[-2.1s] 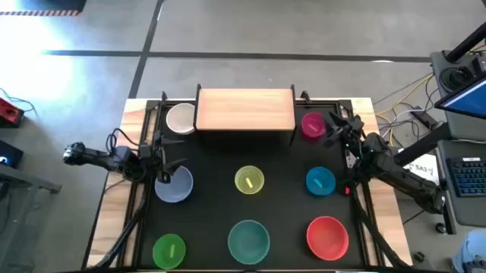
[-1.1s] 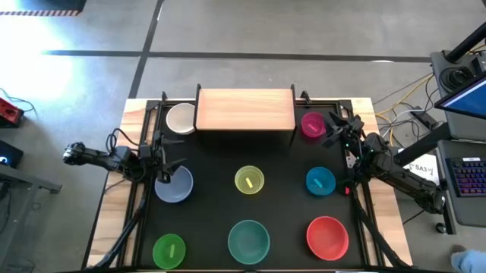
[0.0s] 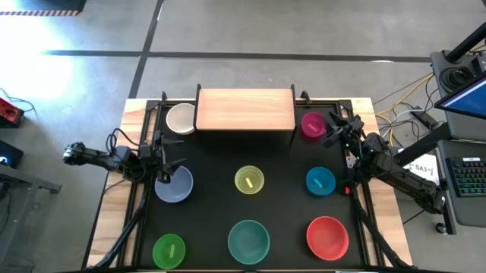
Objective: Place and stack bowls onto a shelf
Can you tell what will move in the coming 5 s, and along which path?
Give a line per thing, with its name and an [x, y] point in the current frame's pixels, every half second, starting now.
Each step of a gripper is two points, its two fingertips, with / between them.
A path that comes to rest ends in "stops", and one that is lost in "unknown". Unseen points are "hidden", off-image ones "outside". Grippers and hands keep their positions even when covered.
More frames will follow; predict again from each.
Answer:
left gripper: [185, 141]/[187, 159] [185, 141]/[187, 159] [185, 141]/[187, 159] [185, 141]/[187, 159] [185, 141]/[187, 159] [184, 141]/[187, 159] [184, 141]/[186, 159] [183, 141]/[186, 158] [182, 138]/[185, 155] [185, 135]/[189, 151] [201, 141]/[206, 156]

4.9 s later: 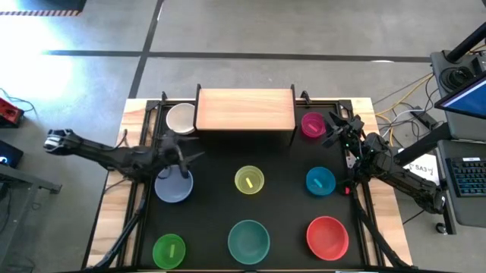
translucent yellow bowl: [249, 180] [249, 180] [249, 180] [249, 180] [249, 180] [245, 178] [244, 174] [245, 156] hidden hidden hidden
left gripper: [199, 138]/[204, 152] [208, 154]/[212, 171] [221, 165]/[223, 182] [235, 171]/[233, 188] [245, 178]/[241, 193] [244, 185]/[243, 191] [243, 183]/[242, 187] [244, 166]/[244, 170] [230, 127]/[230, 131] [219, 108]/[219, 112] [218, 112]/[218, 118]

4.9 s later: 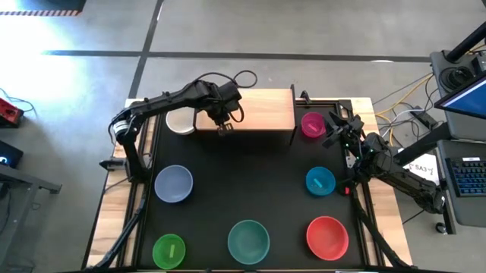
translucent green bowl: [169, 251] [169, 251] [169, 251] [169, 251] [169, 251] [169, 251] [169, 251] [174, 248] [184, 236] [199, 213] [208, 181]
left gripper: [218, 113]/[218, 117] [218, 108]/[219, 121] [226, 123]/[226, 138] [224, 158]/[220, 172] [210, 202]/[201, 215] [192, 231]/[179, 241] [189, 238]/[175, 248] [189, 238]/[181, 245] [196, 232]/[193, 234] [208, 219]/[205, 221] [212, 193]/[210, 195]

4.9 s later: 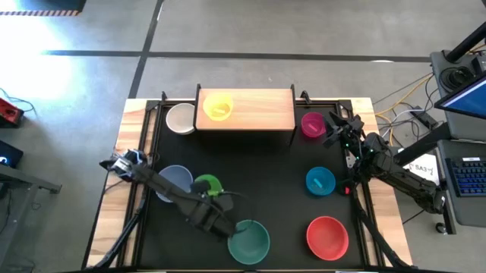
translucent green bowl: [207, 190] [212, 147] [215, 108] [217, 93] hidden hidden [216, 102] stops
left gripper: [212, 202]/[209, 204] [214, 158]/[212, 161] [216, 119]/[215, 123] [217, 105]/[217, 108] [216, 110]/[216, 115] [217, 109]/[219, 119] [230, 125]/[230, 139] [245, 147]/[244, 162] [250, 159]/[248, 175] [251, 169]/[248, 185] [253, 178]/[248, 194]
right gripper: [322, 118]/[330, 111] [322, 118]/[330, 111] [322, 118]/[330, 111] [322, 118]/[330, 111] [322, 118]/[330, 111] [322, 118]/[330, 111] [322, 118]/[330, 111] [322, 118]/[330, 111] [322, 121]/[330, 114] [322, 126]/[330, 118] [323, 130]/[330, 122]

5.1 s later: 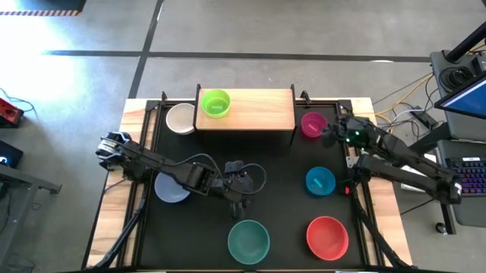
translucent pink bowl: [314, 125] [314, 125] [314, 125] [314, 125] [317, 126] [323, 109] [331, 87] [300, 127] [286, 160] [283, 179] [276, 186]
left gripper: [253, 180]/[248, 196] [253, 180]/[248, 196] [252, 180]/[248, 196] [252, 180]/[248, 196] [252, 180]/[248, 196] [252, 180]/[247, 196] [251, 180]/[247, 196] [250, 178]/[246, 193] [253, 179]/[249, 194] [259, 183]/[255, 199] [264, 187]/[258, 202]
right gripper: [323, 131]/[330, 123] [319, 134]/[326, 125] [316, 138]/[321, 127] [313, 141]/[316, 129] [316, 139]/[317, 134] [322, 121]/[323, 117] [328, 99]/[330, 96] [305, 132]/[305, 129] [296, 160]/[294, 157] [294, 178]/[292, 175] [287, 184]/[285, 181]

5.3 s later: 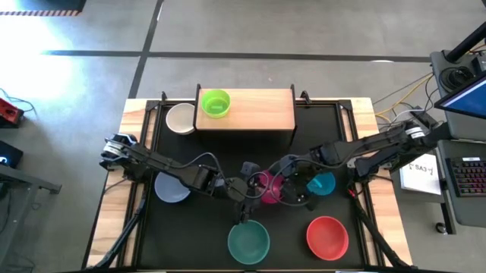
translucent pink bowl: [270, 187] [267, 190] [255, 164] [243, 138] [232, 112] [215, 94] hidden hidden [213, 99] stops
left gripper: [265, 189]/[259, 202] [258, 193]/[257, 197] [247, 168]/[246, 172] [235, 143]/[234, 147] [223, 118]/[223, 121] [209, 101]/[210, 104] [208, 102]/[209, 106] [214, 109]/[215, 117] [225, 117]/[226, 132] [239, 140]/[236, 154] [251, 159]/[244, 172]
right gripper: [283, 187]/[280, 184] [283, 192]/[276, 182] [286, 186]/[279, 174] [290, 179]/[282, 167] [294, 173]/[285, 159] [294, 174]/[286, 160] [294, 174]/[286, 160] [297, 175]/[289, 162] [302, 178]/[294, 165] [309, 187]/[304, 174] [314, 195]/[311, 182]

